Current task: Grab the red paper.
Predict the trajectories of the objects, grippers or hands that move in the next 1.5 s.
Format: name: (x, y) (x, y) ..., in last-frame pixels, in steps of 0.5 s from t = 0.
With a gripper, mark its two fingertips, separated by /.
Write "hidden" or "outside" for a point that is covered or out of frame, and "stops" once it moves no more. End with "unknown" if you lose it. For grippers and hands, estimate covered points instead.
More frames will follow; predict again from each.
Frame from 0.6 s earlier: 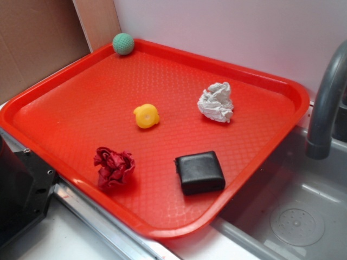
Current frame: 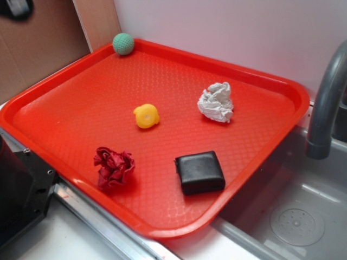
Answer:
robot's right gripper: (1, 17)/(30, 28) (74, 122)/(102, 145) (121, 157)/(145, 184) (128, 164)/(145, 192)

